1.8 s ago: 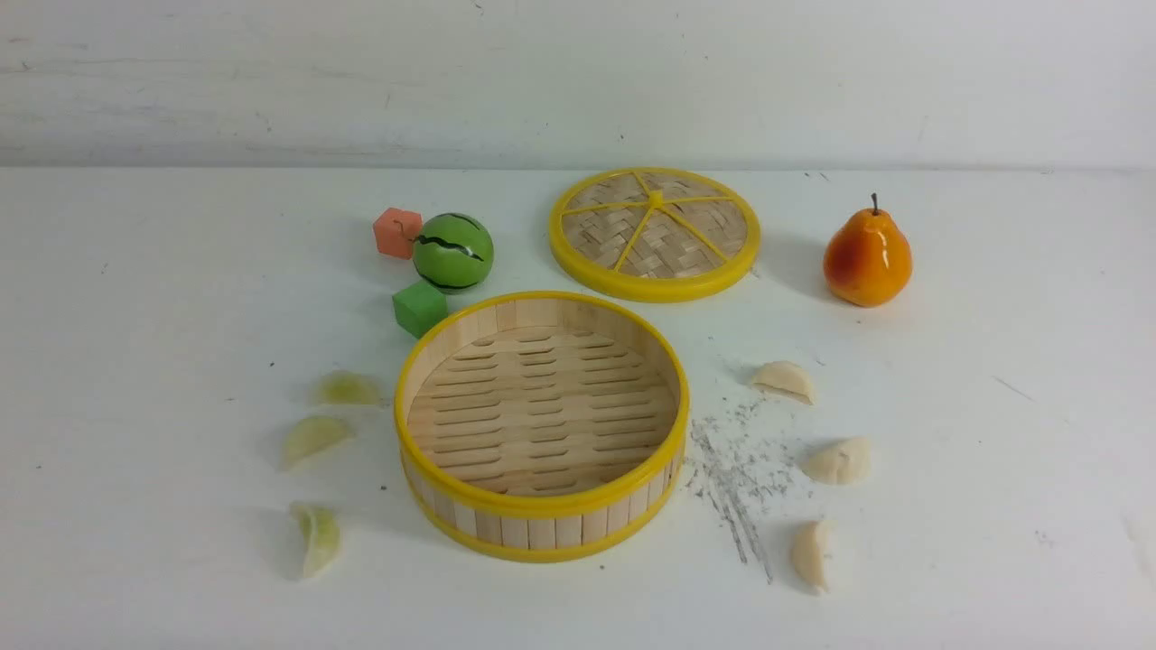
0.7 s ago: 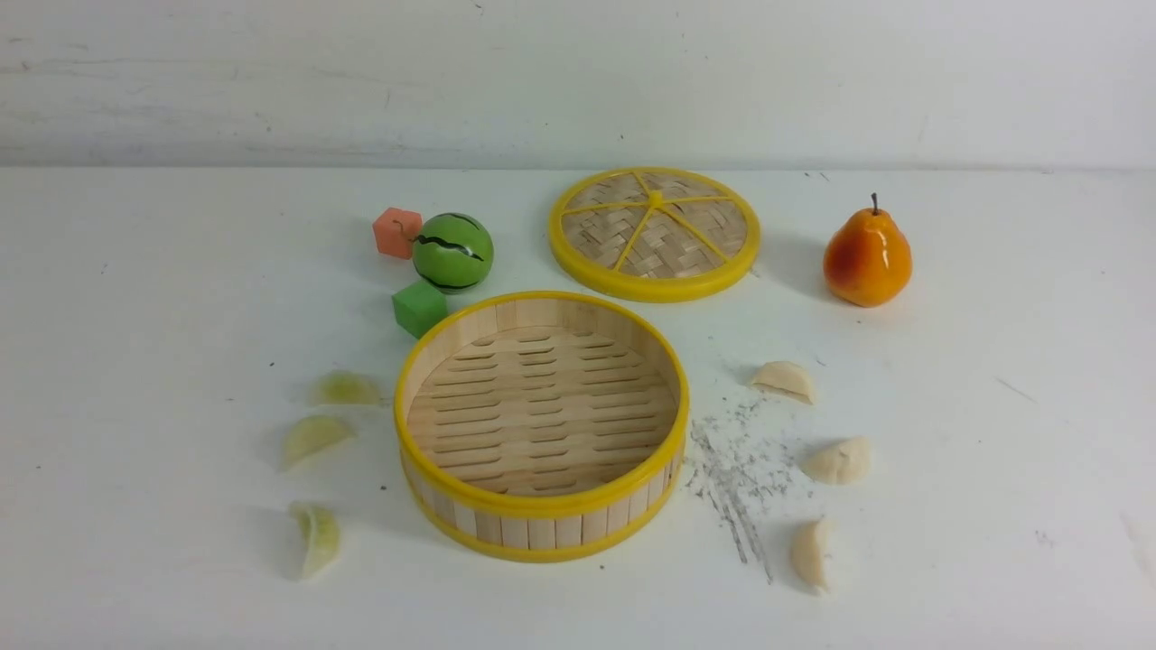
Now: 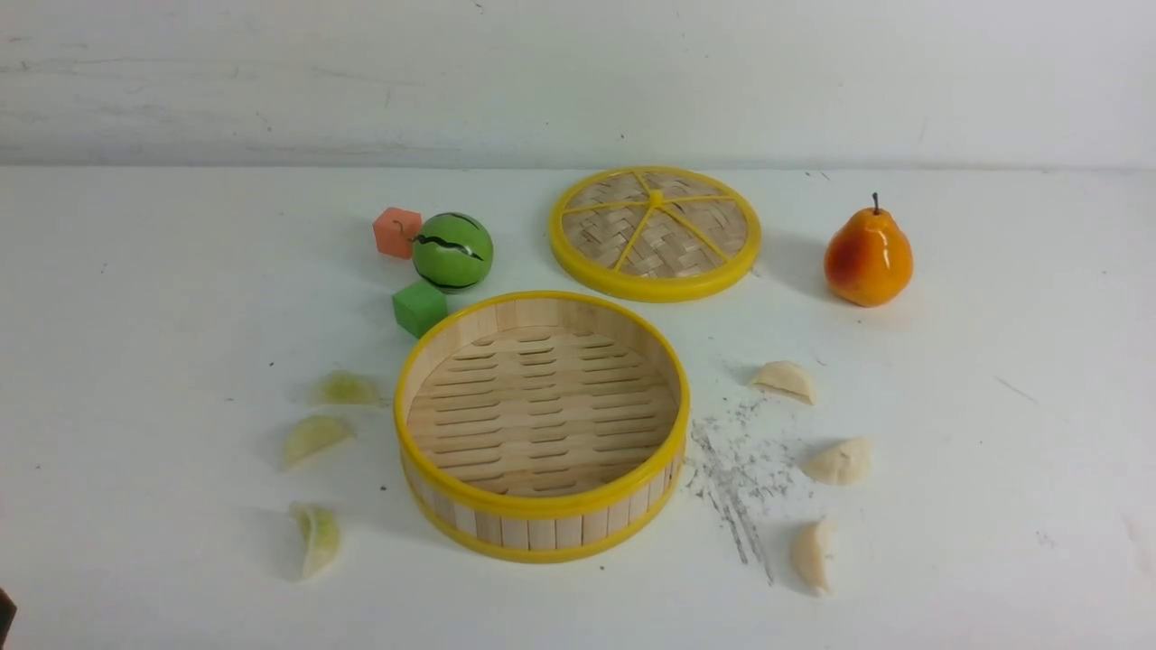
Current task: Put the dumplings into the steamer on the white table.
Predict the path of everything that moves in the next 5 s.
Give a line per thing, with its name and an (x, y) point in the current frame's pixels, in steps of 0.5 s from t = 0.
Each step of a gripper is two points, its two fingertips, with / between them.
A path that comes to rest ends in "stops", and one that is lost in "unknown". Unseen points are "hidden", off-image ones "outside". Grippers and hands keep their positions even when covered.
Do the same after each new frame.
green dumpling: (316, 538) (316, 538) (316, 538) (316, 538) (316, 538) (316, 538) (307, 539) (388, 429) (490, 339) (515, 370) (518, 370)
robot's left gripper: outside outside outside (89, 514)/(89, 514) (296, 508)/(296, 508) (263, 520)/(303, 512) (299, 539)/(340, 534) (322, 359)/(354, 352) (500, 354)/(528, 353) (503, 374)/(549, 372) (325, 240)/(390, 249)

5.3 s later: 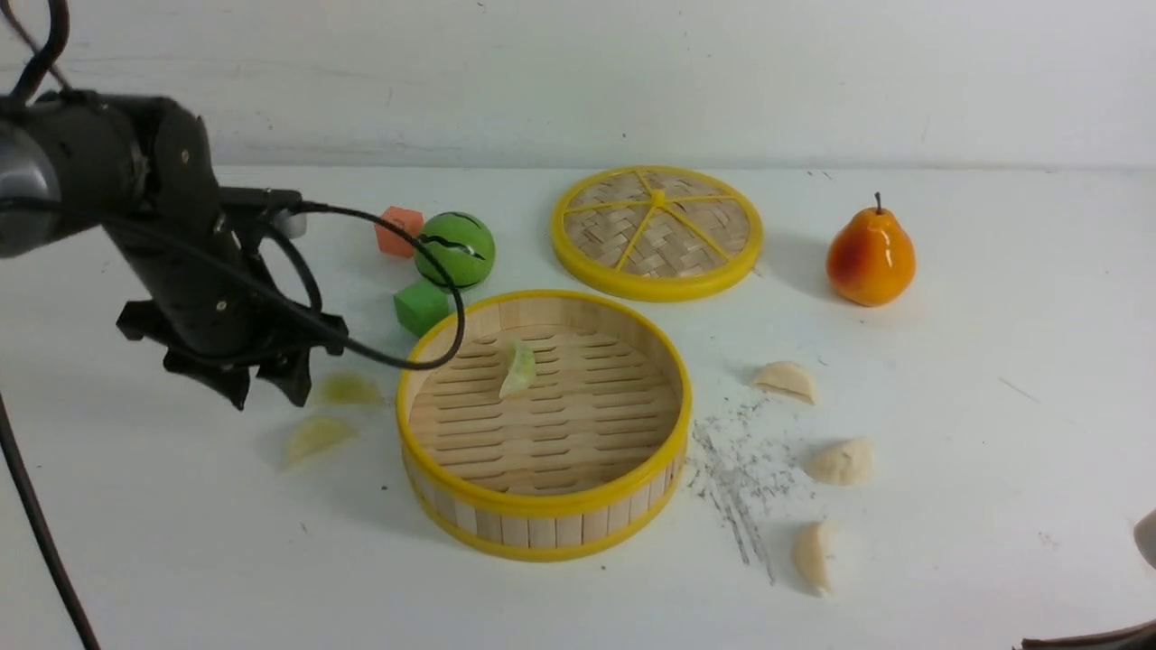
green dumpling: (314, 439) (302, 439) (303, 441) (462, 321) (569, 374) (590, 372) stops
robot's left gripper: (253, 385)/(307, 390) (287, 441)/(328, 453) (299, 449)/(328, 447) (455, 321)/(486, 318) (567, 379)/(596, 377) (570, 362)/(610, 357) (518, 219)/(573, 214) (264, 344)/(312, 322) (322, 390)/(363, 361) (312, 396)/(354, 369) (295, 337)/(344, 319)

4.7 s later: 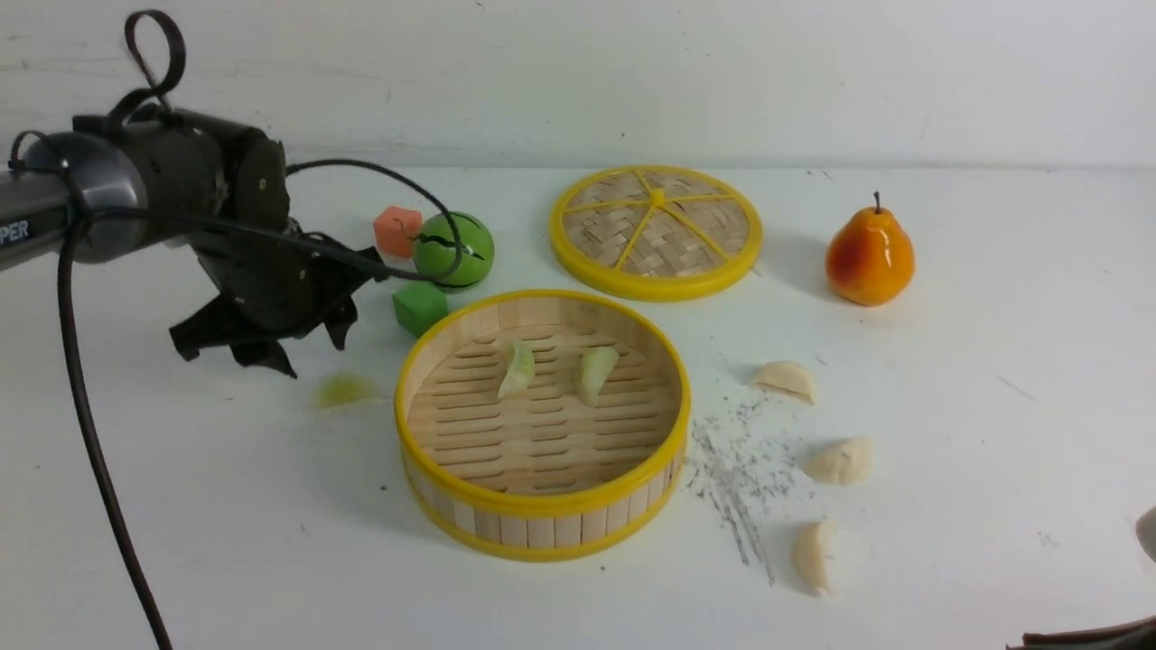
green dumpling: (343, 392) (343, 392) (343, 393) (343, 394) (340, 393) (339, 390) (378, 372) (461, 344) (454, 378) (460, 385) (462, 385)
robot's left gripper: (293, 361)/(340, 341) (302, 345)/(351, 342) (326, 365)/(329, 365) (290, 327)/(290, 327) (295, 347)/(345, 366) (338, 392)/(362, 400) (349, 335)/(376, 334) (449, 352)/(477, 351) (450, 378)/(477, 377) (438, 330)/(486, 330) outside

